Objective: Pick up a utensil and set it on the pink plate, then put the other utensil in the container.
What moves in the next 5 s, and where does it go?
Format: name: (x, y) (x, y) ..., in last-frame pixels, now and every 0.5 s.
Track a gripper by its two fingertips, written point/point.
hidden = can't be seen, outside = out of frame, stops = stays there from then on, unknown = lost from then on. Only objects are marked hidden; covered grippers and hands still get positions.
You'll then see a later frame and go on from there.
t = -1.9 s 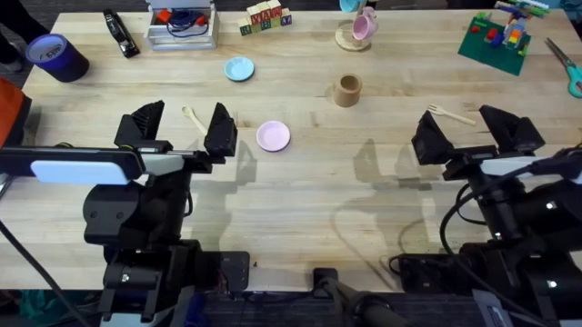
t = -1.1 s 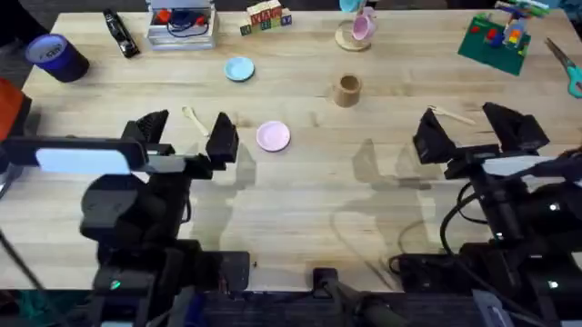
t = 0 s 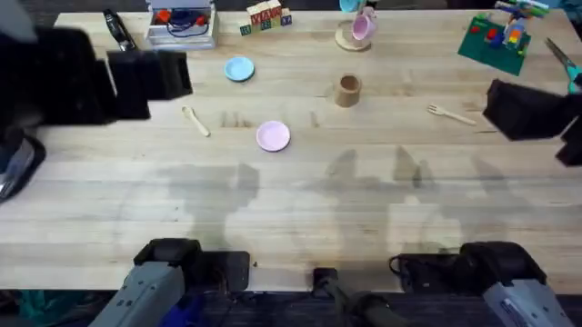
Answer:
robot's left gripper: (90, 77)/(168, 74) (110, 78)/(181, 76) (110, 76)/(181, 72) (132, 112)/(189, 89) (150, 113)/(199, 93) (164, 115)/(204, 96) (169, 129)/(205, 107) (177, 136)/(210, 115) stops
robot's right gripper: (500, 81)/(577, 77) (510, 67)/outside stops

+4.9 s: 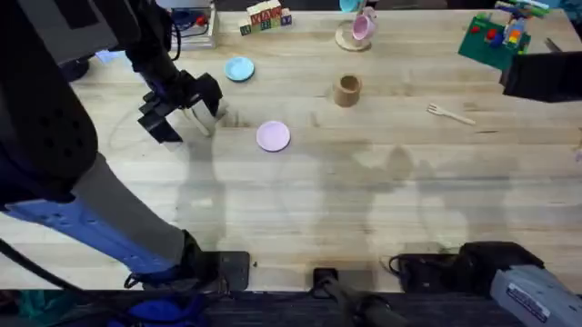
wooden spoon: (195, 121) (195, 121) (195, 121) (197, 119) (201, 114) (205, 108) (220, 111) (243, 119) (266, 127) (271, 131) (270, 133)
robot's left gripper: (180, 137)/(210, 113) (180, 136)/(210, 113) (180, 136)/(210, 113) (197, 121)/(198, 121) (196, 126)/(196, 126) (196, 112)/(196, 112) (235, 108)/(235, 108) (257, 111)/(258, 111) (273, 125)/(273, 125) (272, 128)/(273, 128) (269, 130)/(273, 130)

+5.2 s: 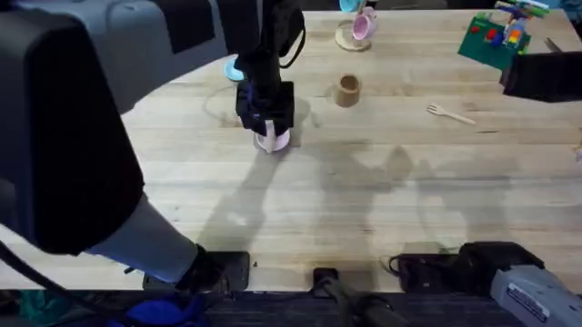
robot's left gripper: (267, 132)/(274, 131) (257, 128)/(288, 126) (256, 109)/(298, 112) (238, 55)/(292, 68) (194, 25)/(267, 41) (208, 51)/(271, 86) (248, 67)/(294, 103) (260, 72)/(291, 109) (279, 78)/(301, 107) (288, 67)/(306, 101) (287, 67)/(306, 101)
robot's right gripper: (511, 71)/outside (511, 71)/outside (511, 71)/outside (508, 81)/outside (498, 146)/(572, 142) (499, 167)/(573, 163) (506, 168)/outside (516, 168)/outside (516, 166)/outside (497, 142)/(569, 117) (485, 149)/(525, 115)

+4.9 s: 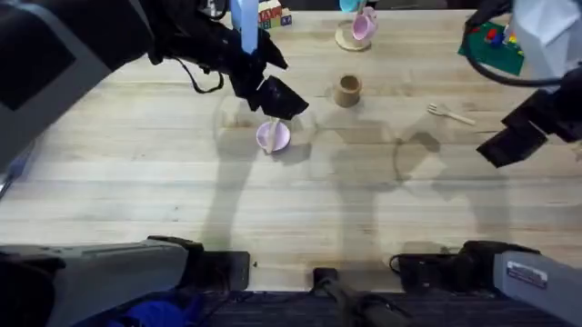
wooden fork: (450, 114) (450, 114) (450, 114) (450, 114) (450, 114) (450, 114) (450, 114) (451, 113) (454, 112) (459, 111) (501, 73)
robot's right gripper: (487, 149)/(532, 114) (480, 137)/(510, 106) (458, 127)/(477, 97) (450, 130)/(464, 102) (443, 121)/(455, 95) (439, 121)/(452, 96) (437, 121)/(452, 97) (437, 122)/(452, 100) (447, 114)/(447, 114) (457, 111)/(457, 111) (497, 71)/(497, 71)

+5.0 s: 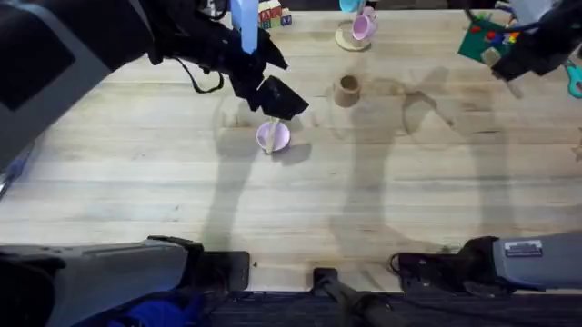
wooden fork: (501, 73) (466, 33) (444, 15) (427, 8) (394, 15) (373, 24) (363, 34) (359, 44) (358, 49) (354, 57) (351, 69)
robot's right gripper: (497, 71)/(497, 71) (466, 32)/(466, 32) (443, 2)/(443, 2) outside (402, 3)/(402, 3) (369, 25)/(369, 25) (366, 30)/(366, 30) (360, 45)/(360, 45) (360, 46)/(360, 46) (356, 57)/(356, 57) (353, 67)/(353, 67)

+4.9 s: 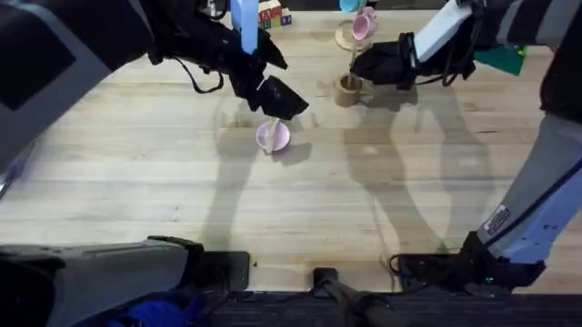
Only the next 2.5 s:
wooden fork: (352, 67) (348, 74) (345, 80) (341, 86) stops
robot's left gripper: (287, 67)/(306, 101) (287, 67)/(306, 101) (287, 67)/(306, 101) (287, 67)/(306, 101) (288, 66)/(307, 99) (260, 51)/(293, 76)
robot's right gripper: (353, 65)/(353, 65) (353, 79)/(352, 57) (354, 83)/(352, 53) (353, 72)/(350, 53) (350, 55)/(348, 33) (388, 67)/(397, 47)

